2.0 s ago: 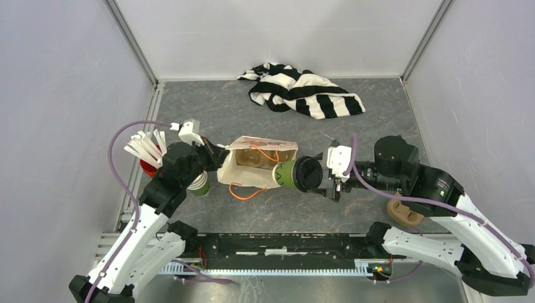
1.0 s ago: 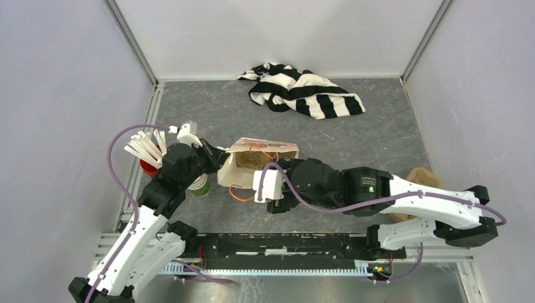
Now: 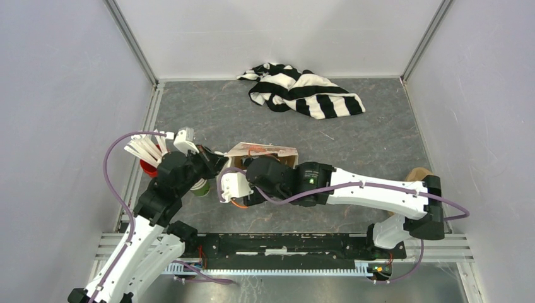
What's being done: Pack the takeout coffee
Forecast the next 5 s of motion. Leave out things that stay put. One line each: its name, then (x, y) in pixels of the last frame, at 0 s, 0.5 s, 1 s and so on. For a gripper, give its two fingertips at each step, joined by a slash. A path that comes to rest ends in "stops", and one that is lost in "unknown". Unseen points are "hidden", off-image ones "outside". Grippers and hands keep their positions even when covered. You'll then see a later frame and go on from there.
robot's right gripper: (260, 183)/(259, 159) (255, 185)/(254, 161) (252, 184)/(252, 160) (245, 184)/(245, 160) (246, 183)/(247, 159) (257, 179)/(256, 156) (258, 180)/(257, 157) (263, 186)/(260, 163) (266, 174)/(261, 153) (269, 172)/(263, 151) (274, 171)/(267, 150)

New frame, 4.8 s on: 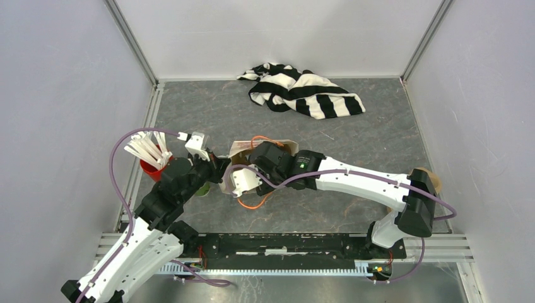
paper bag with orange handles: (260, 167) (259, 167) (259, 166) (260, 164) (260, 162) (262, 160) (263, 158) (261, 159) (260, 160) (260, 158) (260, 155)
robot's right gripper: (273, 173)/(266, 152) (276, 169)/(270, 149) (275, 168)/(269, 148) (275, 166)/(270, 146) (274, 163)/(269, 143) (275, 162)/(270, 142) (272, 161)/(269, 141) (275, 167)/(272, 142) (269, 167)/(267, 141) (267, 168)/(269, 141) (265, 164)/(273, 138)

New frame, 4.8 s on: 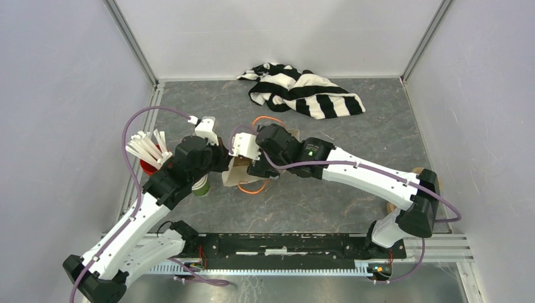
paper bag with orange handles: (260, 157) (260, 152) (261, 147) (260, 142) (259, 137) (256, 132) stops
robot's left gripper: (233, 153)/(233, 153) (233, 149)/(233, 149) (233, 143)/(233, 143) (230, 136)/(230, 136) (222, 131)/(226, 131) (213, 125)/(227, 123) (194, 113)/(215, 108) (149, 136)/(168, 126) (150, 139)/(160, 133) (151, 138)/(159, 134) (157, 138)/(157, 138)
robot's right gripper: (267, 165)/(273, 139) (264, 159)/(275, 133) (277, 148)/(293, 122) (314, 135)/(337, 116) (315, 132)/(340, 114) (309, 136)/(331, 117) (311, 148)/(332, 130) (294, 161)/(311, 143) (293, 164)/(309, 144) (298, 168)/(314, 147) (298, 170)/(314, 149)

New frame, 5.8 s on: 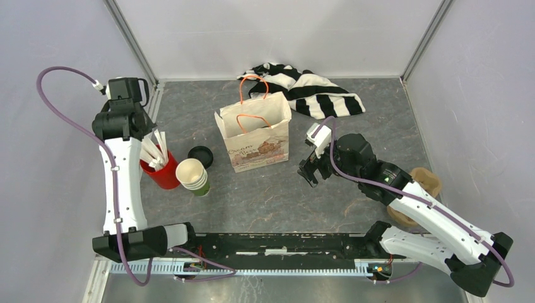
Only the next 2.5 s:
white wrapped straw: (151, 148) (179, 127) (207, 105) (227, 107) (235, 119) (243, 126)
robot's left gripper: (141, 131)/(141, 131) (134, 99)/(134, 99) (165, 72)/(165, 72) (208, 85)/(208, 85) (230, 99)/(230, 99) (231, 97)/(253, 106)
robot's right gripper: (298, 171)/(314, 150) (298, 170)/(315, 149) (298, 164)/(317, 144) (300, 161)/(320, 142) (300, 161)/(320, 142) (308, 153)/(332, 139)

